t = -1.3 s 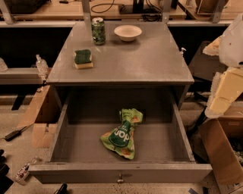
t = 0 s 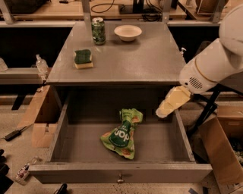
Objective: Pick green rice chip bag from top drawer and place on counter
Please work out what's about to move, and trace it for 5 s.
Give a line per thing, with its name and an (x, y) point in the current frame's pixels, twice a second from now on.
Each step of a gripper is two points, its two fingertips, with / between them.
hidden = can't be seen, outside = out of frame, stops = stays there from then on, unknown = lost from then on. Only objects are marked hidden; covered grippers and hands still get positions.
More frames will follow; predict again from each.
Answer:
robot gripper with yellow fingers: (159, 115)/(184, 86) (149, 118)/(174, 92) (138, 122)/(164, 98) (129, 125)/(155, 104) (123, 128)/(147, 109) (116, 131)/(139, 114) (113, 133)/(134, 119) (111, 135)/(131, 125) (112, 135)/(126, 129) (113, 135)/(122, 131) (119, 133)/(128, 129)

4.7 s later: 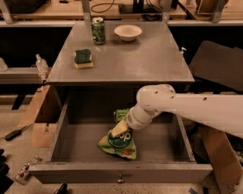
green rice chip bag: (119, 135) (128, 130) (141, 120) (152, 104) (154, 77) (149, 50) (134, 23) (131, 9) (145, 18) (147, 21) (149, 23)
robot gripper with yellow fingers: (113, 136)/(122, 131) (122, 131)/(131, 127) (133, 121)/(143, 118) (143, 105)/(154, 101) (144, 79)/(156, 74) (138, 52)/(151, 47) (125, 24)/(136, 20) (124, 8)/(135, 5) (140, 15)/(151, 15) (141, 19)/(152, 18) (143, 21)/(154, 20)

